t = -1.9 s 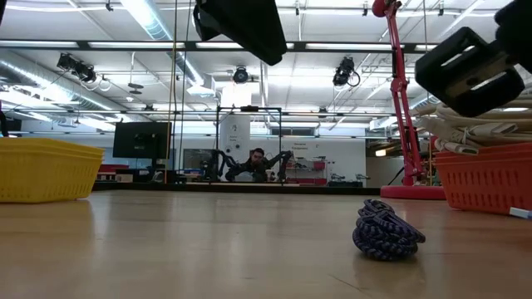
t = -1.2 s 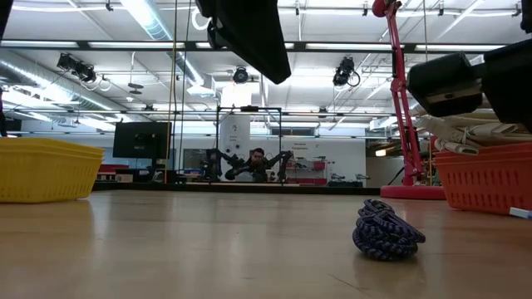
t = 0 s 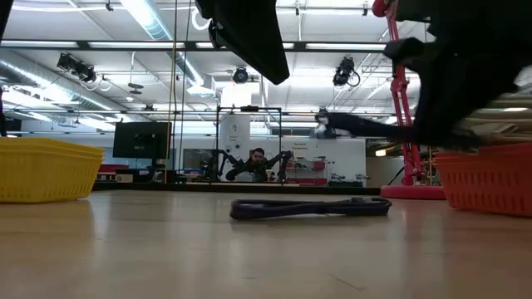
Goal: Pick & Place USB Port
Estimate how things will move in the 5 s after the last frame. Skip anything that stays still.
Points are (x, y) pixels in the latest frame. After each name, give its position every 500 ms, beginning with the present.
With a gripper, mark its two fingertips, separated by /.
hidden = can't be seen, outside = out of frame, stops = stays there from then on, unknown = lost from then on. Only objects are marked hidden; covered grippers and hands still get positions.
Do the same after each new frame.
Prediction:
dark blue braided USB cable: (397, 133) hidden hidden hidden hidden hidden hidden hidden (98, 92) (84, 94) (66, 101)
robot's left gripper: (282, 83)/(286, 79) outside outside outside outside outside outside outside (137, 62)/(137, 62) (101, 79)/(101, 79) (70, 100)/(71, 100)
robot's right gripper: (425, 142)/(424, 142) outside outside outside outside outside outside outside outside outside outside

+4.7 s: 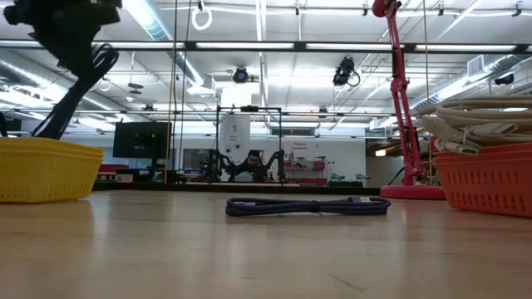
dark blue braided USB cable: (75, 96) (60, 105) (59, 111) (62, 116) (65, 120) (70, 126) (80, 143) (83, 146) stops
robot's left gripper: (91, 84)/(92, 84) (72, 100)/(72, 100) (68, 101)/(69, 101) (61, 109)/(63, 110) (73, 117)/(77, 118) (71, 116)/(83, 119) (90, 110)/(107, 113) (88, 113)/(105, 116) (203, 89)/(213, 73) (252, 124)/(261, 115) (263, 165)/(269, 167)

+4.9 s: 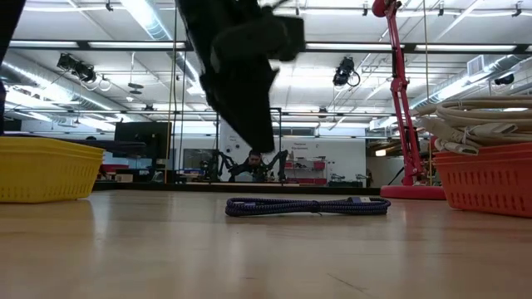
purple braided USB cable: (308, 207) (308, 207) (304, 208) (308, 205) (311, 206) (312, 203) (312, 203) (225, 114) (147, 59) (85, 86) (45, 107)
robot's left gripper: (264, 152)/(271, 152) (264, 186)/(272, 185) (260, 207)/(267, 210) (272, 199)/(280, 197) (276, 190)/(285, 186) (273, 209)/(282, 209) (274, 214)/(275, 215) (229, 129)/(229, 129) (116, 49)/(116, 49) (17, 103)/(16, 104) outside

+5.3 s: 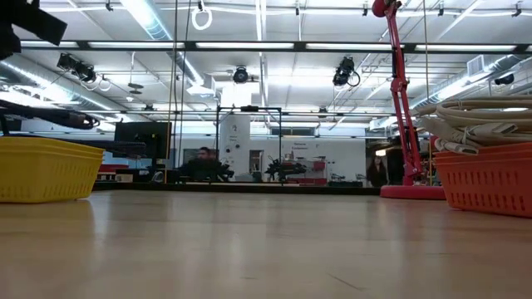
purple braided USB cable: (40, 115) (37, 122) (37, 131) (37, 137) stops
robot's left gripper: outside outside outside outside outside (121, 8)/outside (119, 22)/(123, 12) (111, 65)/(115, 56) (112, 67)/(116, 57) (113, 89)/(118, 80) (113, 90)/(119, 82)
robot's right gripper: outside outside outside outside outside outside outside outside outside outside/(492, 1) (451, 12)/(451, 13)

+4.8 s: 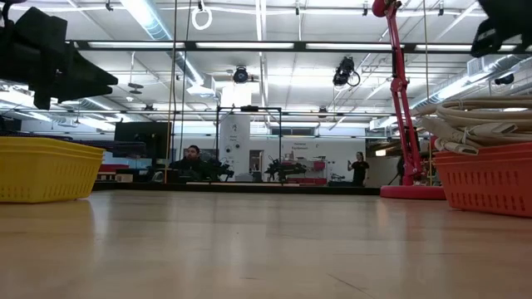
purple braided USB cable: (37, 137) (37, 137) (37, 137) (37, 137) (37, 137) (58, 143) (73, 143) (93, 152) (106, 181) (108, 189) (108, 189)
dark blue braided USB cable: (83, 146) (83, 146) (83, 146) (83, 146) (83, 146) (82, 145) (98, 155) (98, 180) (98, 193) stops
yellow plastic basket: (46, 170) (46, 170) (46, 170) (46, 170) (46, 170) (43, 170) (47, 158) (44, 166) stops
robot's left gripper: (113, 89)/(118, 81) (114, 91)/(120, 85) (115, 91)/(119, 88) (110, 98)/(111, 98) (118, 126)/(120, 124) (99, 154)/(102, 152) (121, 145)/(123, 142) (144, 86)/(145, 83) stops
robot's right gripper: outside (433, 38)/(432, 38) (413, 64)/(413, 65) (403, 83)/(402, 83) (393, 107)/(393, 107) (395, 102)/(395, 102) (415, 38)/(415, 39) stops

